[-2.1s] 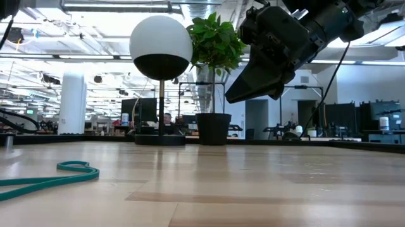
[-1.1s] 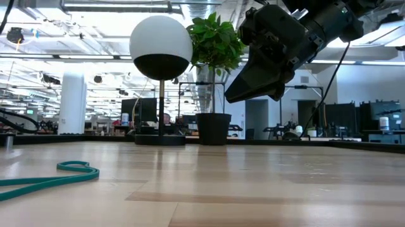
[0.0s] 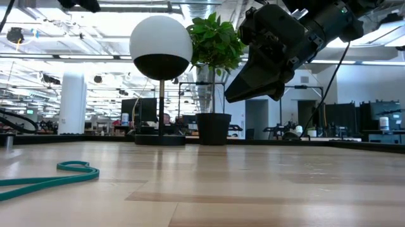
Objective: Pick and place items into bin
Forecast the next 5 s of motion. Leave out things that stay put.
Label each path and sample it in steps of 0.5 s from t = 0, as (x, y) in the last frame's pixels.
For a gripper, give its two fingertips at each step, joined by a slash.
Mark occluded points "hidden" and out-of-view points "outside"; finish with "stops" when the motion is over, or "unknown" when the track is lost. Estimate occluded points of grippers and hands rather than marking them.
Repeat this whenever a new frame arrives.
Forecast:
robot's left gripper: (97, 6)/outside (87, 72)/(74, 66) (98, 141)/(87, 141) (96, 169)/(83, 172) (98, 170)/(97, 170) (26, 56)/(26, 56) outside outside outside outside outside
robot's right gripper: (226, 97)/(227, 100) (226, 97)/(227, 100) (226, 97)/(227, 100) (226, 97)/(227, 100) (225, 96)/(227, 100) (223, 93)/(225, 97) (222, 92)/(225, 97) (221, 91)/(224, 96) (217, 92)/(218, 96) (250, 83)/(243, 89) (345, 48)/(317, 69)

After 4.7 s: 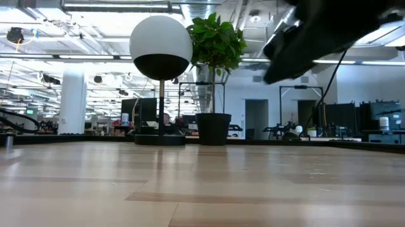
red rubber band: hidden hidden hidden hidden hidden (304, 131) (205, 107) (129, 82) (122, 63) (103, 90) (77, 147)
robot's left gripper: outside outside (70, 28)/(61, 19) (78, 34)/(71, 25) (78, 31)/(70, 22) (79, 31)/(70, 22) (97, 3)/outside (117, 31)/(112, 24) (119, 34)/(111, 26) (128, 31)/(123, 25) (109, 35)/(108, 34)
robot's right gripper: (277, 69)/(261, 81) outside/(373, 76) outside outside outside (265, 78)/(265, 78) (174, 44)/(174, 44) (127, 22)/(127, 22) (121, 17)/(121, 17) outside (141, 42)/(142, 42)

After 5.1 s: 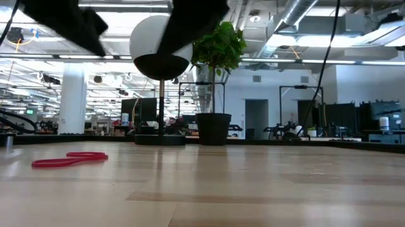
red rubber band: (72, 159) (72, 159) (73, 159) (72, 159) (72, 159) (72, 159) (68, 136) (22, 47) hidden hidden hidden
robot's left gripper: (106, 48)/(103, 45) (102, 149)/(85, 157) (100, 169)/(88, 170) (79, 44)/(79, 44) (81, 88)/(75, 87) (109, 154)/(92, 156) (71, 148)/(71, 148) outside outside outside (2, 59)/outside
robot's right gripper: (158, 56)/(159, 56) (170, 65)/(173, 66) (172, 65)/(175, 67) (205, 72)/(204, 73) (211, 72)/(208, 73) (233, 78)/(230, 79) (269, 76)/(261, 76) (279, 79)/(274, 78) (283, 71)/(277, 70) (261, 66)/(258, 67) (208, 61)/(209, 66)

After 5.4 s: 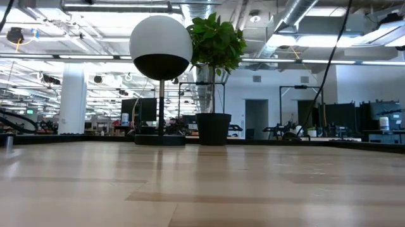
robot's left gripper: (87, 13)/(87, 8) outside (107, 7)/outside (127, 12)/(124, 4) (117, 1)/outside (102, 15)/(97, 7) (110, 54)/(107, 47) (111, 65)/(110, 59) stops
robot's right gripper: outside/(229, 0) outside outside outside (340, 9)/(329, 19) (342, 14)/(331, 24) (335, 28)/(326, 37) stops

